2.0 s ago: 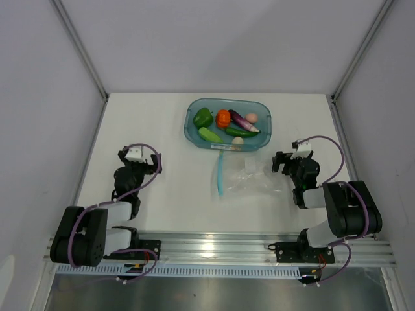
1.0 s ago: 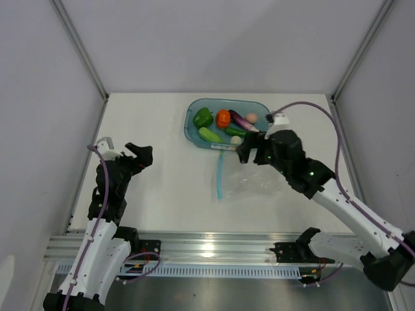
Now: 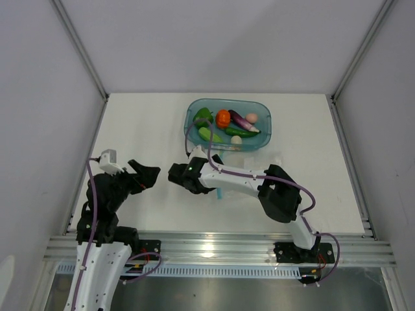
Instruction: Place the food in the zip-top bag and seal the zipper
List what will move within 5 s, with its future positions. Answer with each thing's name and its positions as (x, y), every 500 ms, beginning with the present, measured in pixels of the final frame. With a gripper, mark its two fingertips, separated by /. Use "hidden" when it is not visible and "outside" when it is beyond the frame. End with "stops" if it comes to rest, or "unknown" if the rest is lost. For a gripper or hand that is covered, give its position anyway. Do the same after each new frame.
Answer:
clear zip-top bag with blue zipper: (248, 174) (242, 172) (235, 170) (228, 169) (215, 171) (207, 176) (196, 183) (184, 189) (186, 190) (179, 188) (173, 186)
robot's left gripper: (142, 174)/(158, 167) (140, 178)/(155, 170) (144, 178)/(158, 170) (165, 177)/(175, 174) (182, 186)/(191, 182) (189, 185)/(196, 181) (181, 178)/(181, 178) (172, 181)/(172, 181) (173, 178)/(173, 178) (171, 167)/(171, 167) (175, 166)/(175, 166)
robot's right gripper: (216, 183)/(231, 174) (225, 177)/(229, 175) (230, 176)/(230, 176) (220, 165)/(220, 165) (204, 170)/(204, 170) (204, 172)/(204, 172) (204, 172)/(204, 172) (204, 172)/(204, 172) (211, 169)/(211, 169) (200, 161)/(214, 157) (223, 123)/(245, 123)

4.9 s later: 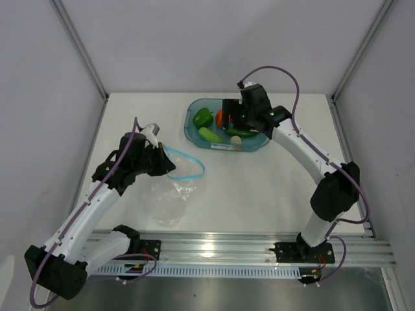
clear zip-top bag with blue zipper: (172, 185) (173, 187) (171, 189) (172, 189) (171, 190) (169, 192) (172, 193) (172, 194) (172, 195) stops
white egg: (236, 141) (236, 141) (236, 141) (235, 141) (233, 139) (228, 133) (203, 159) (170, 215) (165, 221) (163, 224) (162, 226)
robot's left gripper: (175, 166)/(175, 166) (178, 169)/(178, 169) (179, 171)/(179, 171) (180, 172)/(180, 172) (179, 174)/(179, 174) (179, 174)/(179, 174) (180, 175)/(180, 175) (179, 175)/(179, 175) (179, 177)/(179, 177) (180, 179)/(180, 179) (183, 181)/(183, 181)
robot's right gripper: (220, 126)/(241, 126) (231, 128)/(249, 128) (231, 137)/(245, 138) (227, 142)/(240, 143) (229, 143)/(239, 144) (220, 130)/(231, 130) (188, 173)/(198, 168) (184, 175)/(201, 167) (206, 130)/(225, 128) (209, 127)/(224, 124) (210, 130)/(221, 128)

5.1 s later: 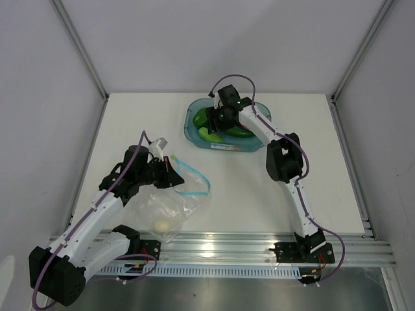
white egg: (161, 226) (162, 226) (163, 225) (163, 225) (162, 226) (163, 225) (165, 224) (165, 225) (165, 224) (163, 218) (159, 215)
light green gourd: (210, 135) (210, 135) (209, 135) (210, 125) (211, 117) (201, 138) (185, 171) (179, 178) (183, 186) (177, 198) (166, 205)
robot's left gripper: (183, 180)/(183, 180) (184, 180)/(184, 180) (184, 181)/(184, 181) (185, 181)/(185, 181) (184, 182)/(184, 182) (182, 184)/(182, 184) (181, 183)/(181, 183) (178, 185)/(178, 185) (176, 187)/(176, 187) (175, 183)/(175, 183) (175, 182)/(175, 182)
robot's right gripper: (209, 134)/(219, 131) (205, 141)/(215, 138) (206, 142)/(215, 139) (207, 136)/(215, 134) (208, 106)/(218, 104) (194, 145)/(202, 145) (178, 175)/(187, 176) (174, 182)/(184, 182) (176, 188)/(186, 187) (179, 198)/(199, 193) (200, 148)/(220, 146)

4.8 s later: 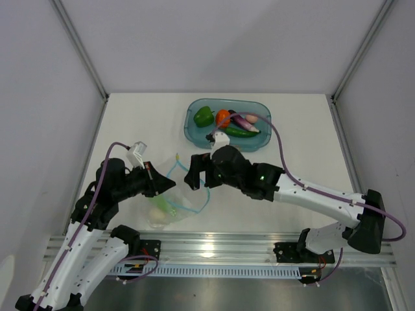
orange pepper: (222, 119) (222, 119) (222, 119) (222, 119) (221, 118) (223, 119) (225, 125) (216, 157) (207, 185) (198, 194) (181, 209)
robot's right gripper: (185, 179)/(206, 174) (221, 117)/(242, 119) (217, 107)/(236, 110) (218, 115)/(235, 118) (218, 117)/(228, 119) (220, 118)/(230, 120) (222, 123)/(234, 123) (217, 159)/(229, 155) (205, 189)/(215, 182) (195, 195)/(205, 189) (188, 193)/(205, 181)

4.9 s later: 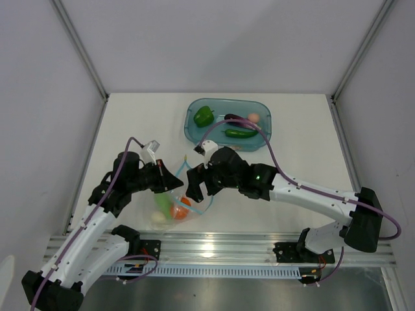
purple eggplant: (242, 122) (242, 122) hidden hidden (242, 122) (242, 122) (242, 122) (241, 124) (239, 124) (232, 121) (221, 138)
dark green chili pepper: (241, 133) (241, 133) (241, 134) (243, 137) (244, 139) stops
robot's right gripper: (187, 194)/(204, 182) (203, 161)/(223, 154) (222, 120)/(243, 117) (236, 124)/(253, 116) (235, 135)/(249, 126) (237, 131)/(251, 122) (238, 128)/(250, 120) (237, 128)/(246, 122) (237, 127)/(243, 123) (229, 112)/(238, 108) (213, 154)/(221, 151)

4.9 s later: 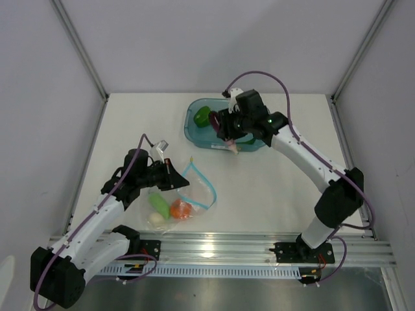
clear zip-top bag with blue zipper: (180, 197) (180, 197) (181, 197) (184, 198) (187, 197) (190, 196) (192, 194) (194, 194) stops
white egg: (156, 219) (158, 219) (159, 219) (162, 217) (168, 217) (174, 219) hidden hidden hidden hidden hidden
light green gourd: (160, 205) (162, 205) (163, 205) (167, 205) (173, 205) (178, 207) (183, 206) (186, 206) (186, 208) hidden hidden
orange pepper: (180, 209) (181, 210) (182, 210) (184, 210) (188, 209) (191, 209) (194, 209) (195, 210) stops
purple eggplant: (223, 132) (216, 158) (210, 184) (204, 199) (197, 196) (190, 195) (187, 194) (188, 195) (189, 197) stops
robot's right gripper: (218, 136)/(227, 133) (208, 189)/(215, 185) (208, 207)/(215, 203) (201, 204)/(207, 202) (191, 192)/(201, 190) (192, 180)/(207, 177) (228, 139)/(247, 139) (233, 121)/(252, 119) (251, 116)/(267, 113) (248, 121)/(261, 117) (249, 123)/(262, 118)

